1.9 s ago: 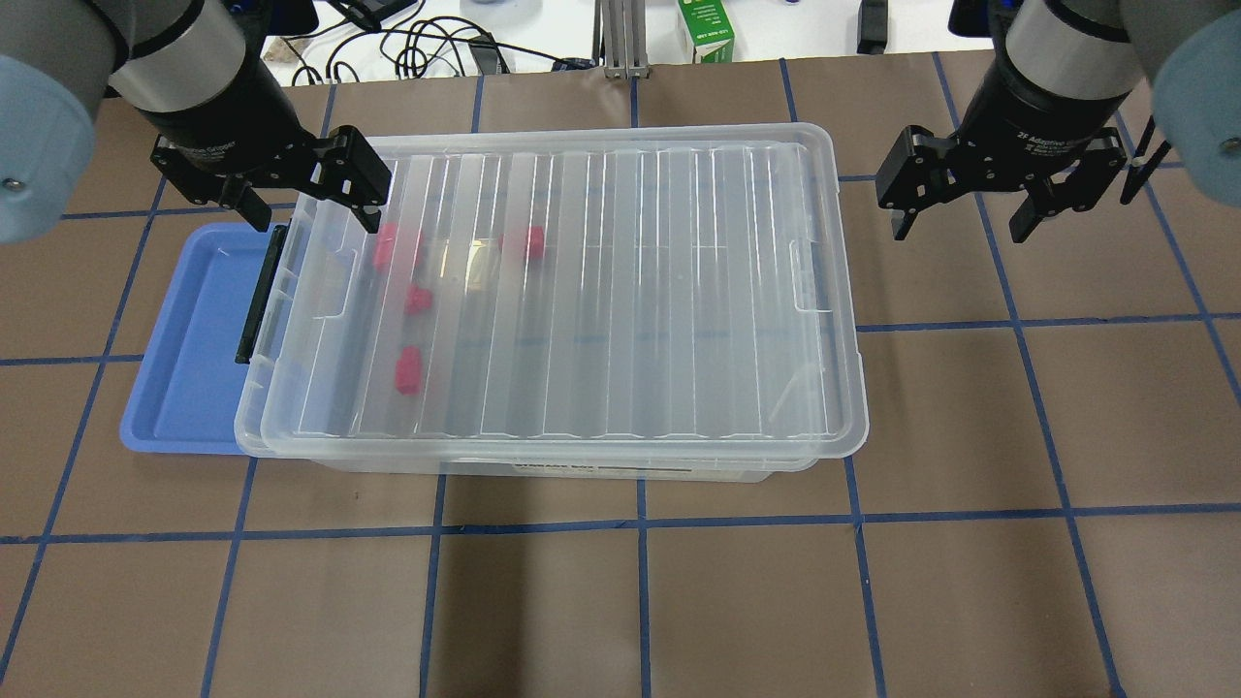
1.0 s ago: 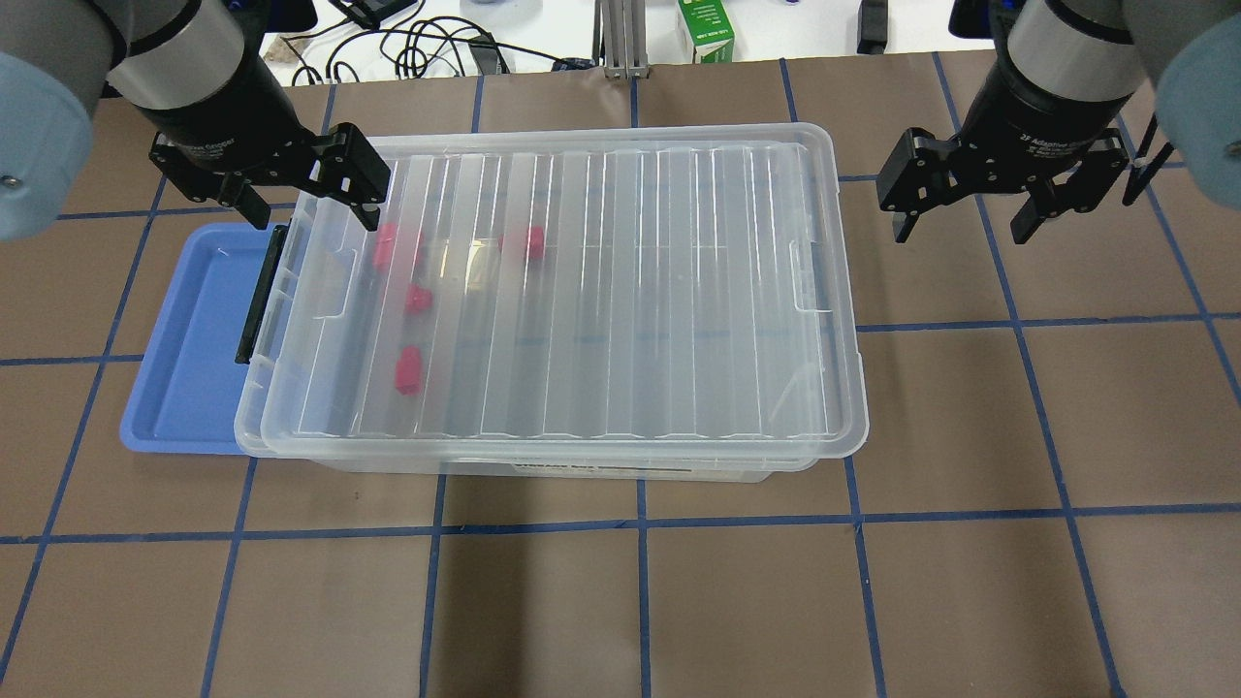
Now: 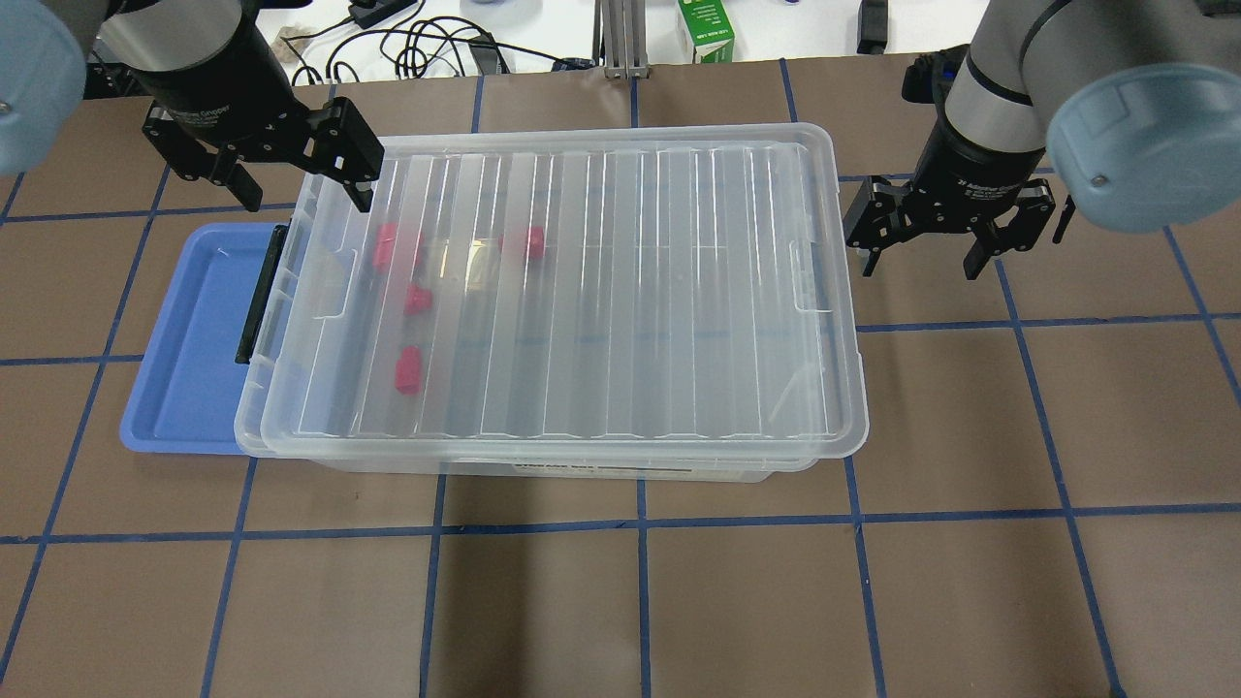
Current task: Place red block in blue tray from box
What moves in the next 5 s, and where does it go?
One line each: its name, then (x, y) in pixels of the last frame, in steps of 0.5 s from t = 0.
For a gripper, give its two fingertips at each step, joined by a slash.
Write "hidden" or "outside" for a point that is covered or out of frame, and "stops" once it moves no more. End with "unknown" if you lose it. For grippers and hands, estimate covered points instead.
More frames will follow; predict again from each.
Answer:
clear plastic box lid: (568, 293) (568, 293) (568, 293) (568, 293) (568, 293) (575, 293) (597, 292) (619, 291) (630, 291) (638, 291) (655, 291)
robot's left gripper: (263, 204)/(364, 204) (273, 218)/(374, 220) (267, 204)/(368, 213) (253, 212)/(355, 220) (250, 235)/(350, 240) (251, 238)/(352, 238) stops
robot's right gripper: (868, 273)/(963, 275) (841, 277)/(931, 277) (835, 283)/(922, 283) (826, 277)/(911, 278) (822, 279)/(905, 280) (829, 280)/(911, 279) (850, 284)/(931, 273) (875, 280)/(956, 271) (885, 278)/(966, 267) (894, 273)/(976, 260) (908, 271)/(990, 254)

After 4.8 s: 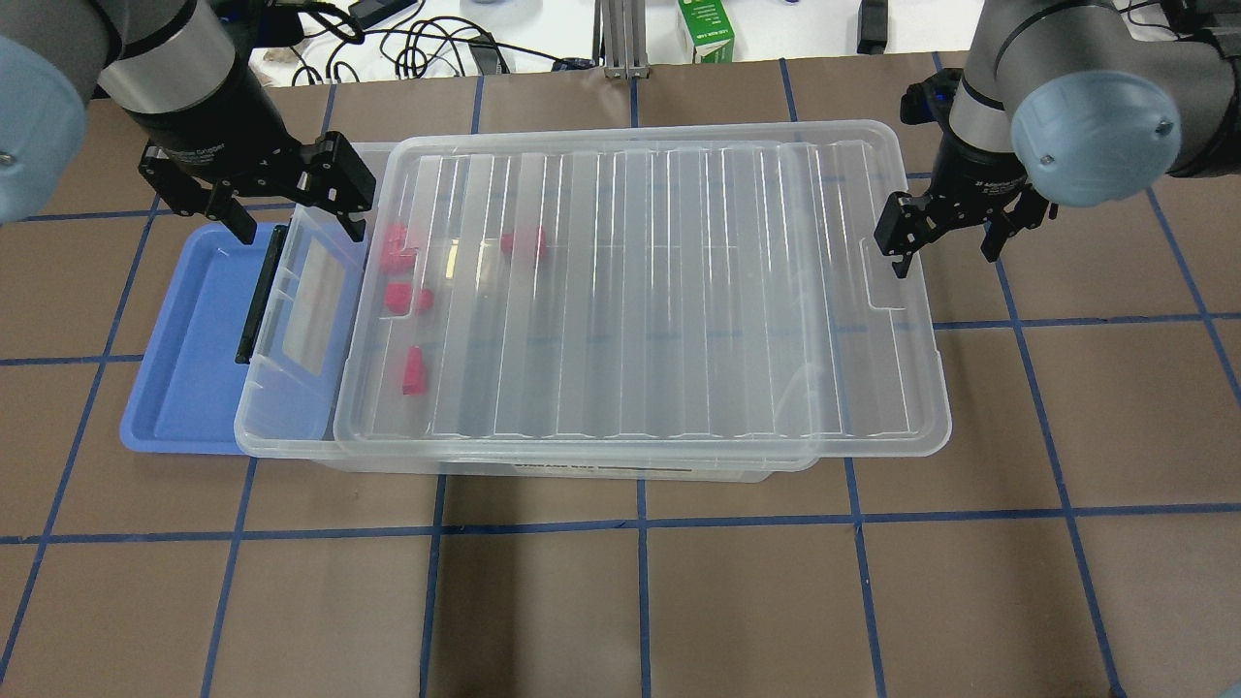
clear plastic box lid: (644, 291) (677, 291) (709, 291) (729, 292) (747, 293) stops
robot's left gripper: (257, 236)/(357, 233) (258, 236)/(358, 233) (259, 237)/(358, 233) (260, 237)/(359, 234) (258, 234)/(358, 231) (274, 260)/(370, 259) (333, 312)/(414, 314) (345, 328)/(421, 331) (344, 339)/(419, 341) (353, 348)/(422, 350) (359, 353)/(423, 354)
robot's right gripper: (903, 271)/(985, 256) (926, 270)/(1007, 252) (965, 270)/(1046, 250) (998, 270)/(1079, 248) (1003, 264)/(1085, 242) (1006, 226)/(1101, 210) (960, 207)/(1066, 200) (905, 211)/(1010, 205) (897, 213)/(1001, 211) (904, 216)/(1009, 215) (910, 214)/(1016, 212)

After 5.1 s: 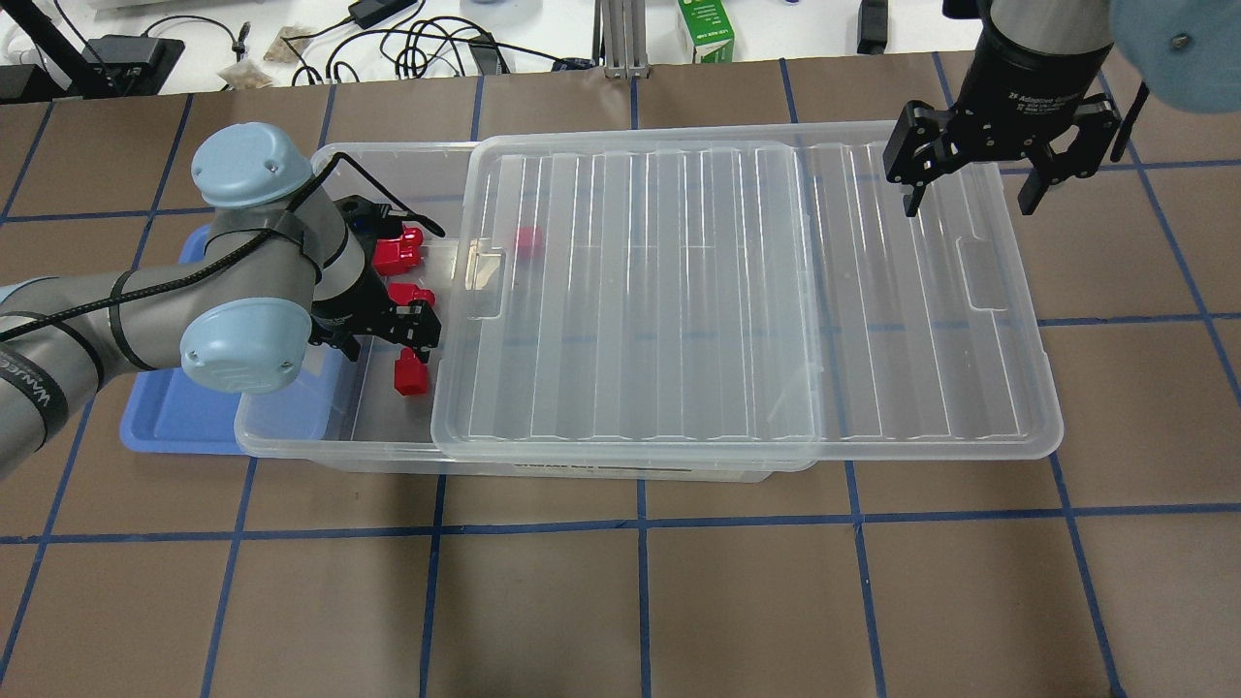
red block: (409, 370) (409, 370) (409, 370) (409, 370) (409, 370) (409, 370) (409, 370) (406, 367) (391, 345) (354, 308) (267, 278)
robot's left gripper: (360, 354)/(424, 355) (368, 361)/(430, 361) (370, 365)/(432, 365) (372, 372)/(433, 371) (366, 381)/(427, 378) (370, 388)/(431, 384) (380, 386)/(430, 383) (394, 384)/(420, 381) (387, 359)/(412, 356) (352, 325)/(380, 322) (263, 282)/(293, 279)

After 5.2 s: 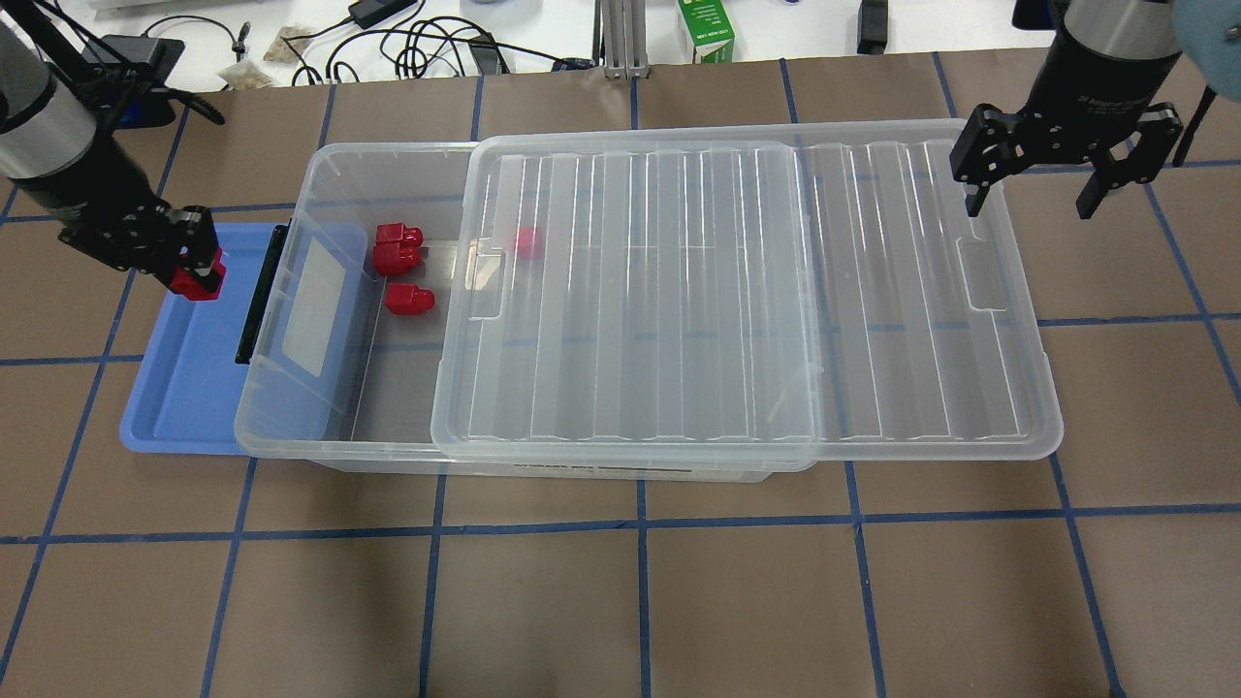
clear plastic box lid: (747, 293) (747, 293) (747, 293) (747, 293) (744, 293) (721, 293) (678, 292) (624, 293) (593, 295) (582, 295) (579, 295)
red block: (198, 275) (178, 309) (200, 327) (220, 340) (231, 347) stops
robot's left gripper: (194, 286)/(223, 285) (162, 322)/(186, 322) (186, 335)/(208, 335) (207, 354)/(232, 354) (162, 320)/(223, 321) (146, 267)/(219, 267) (230, 235)/(320, 235) (277, 239)/(373, 244) stops
robot's right gripper: (969, 212)/(1072, 213) (1031, 207)/(1128, 210) (1065, 242)/(1152, 243) (1051, 268)/(1135, 268) (1032, 280)/(1113, 276) (1008, 283)/(1088, 277) (959, 282)/(1039, 275) (902, 282)/(982, 276) (873, 286)/(953, 280) (866, 287)/(946, 282) (863, 287)/(943, 282)

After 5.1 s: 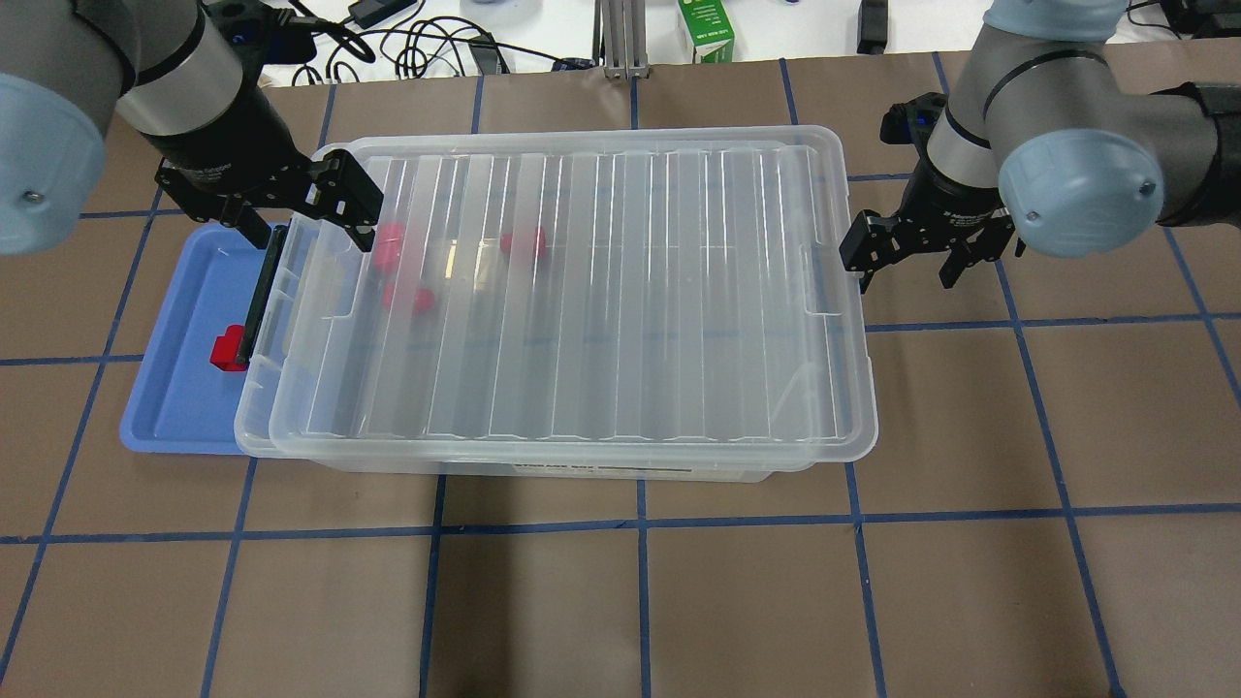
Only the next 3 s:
robot's right gripper: (862, 287)/(942, 282) (855, 288)/(935, 282) (857, 278)/(937, 271) (875, 236)/(963, 228) (850, 248)/(945, 244) (862, 237)/(962, 237) (870, 236)/(972, 237)

